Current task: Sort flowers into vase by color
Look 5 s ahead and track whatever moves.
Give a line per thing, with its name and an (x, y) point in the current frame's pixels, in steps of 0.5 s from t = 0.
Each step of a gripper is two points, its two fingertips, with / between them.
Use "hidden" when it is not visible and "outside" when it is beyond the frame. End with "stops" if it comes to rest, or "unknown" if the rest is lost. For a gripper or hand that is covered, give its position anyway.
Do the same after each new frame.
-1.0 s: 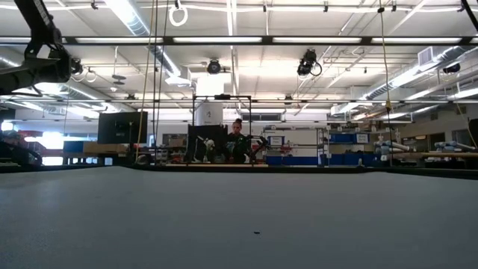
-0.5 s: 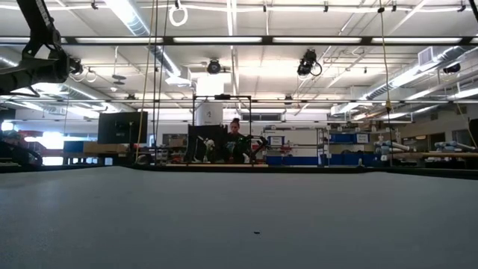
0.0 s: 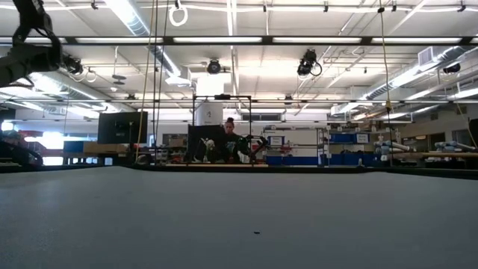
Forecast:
robot's left gripper: outside outside outside outside (136, 19)/(135, 18) (137, 60)/(136, 59) (128, 53)/(128, 53) (105, 47)/(105, 47) (103, 53)/(103, 53) (109, 55)/(109, 55) (112, 70)/(112, 70)
robot's right gripper: outside outside outside outside outside (301, 21)/(301, 22) (313, 24)/(313, 24) (346, 37)/(346, 37) (358, 54)/(358, 54) (365, 64)/(365, 65) (371, 70)/(371, 70)

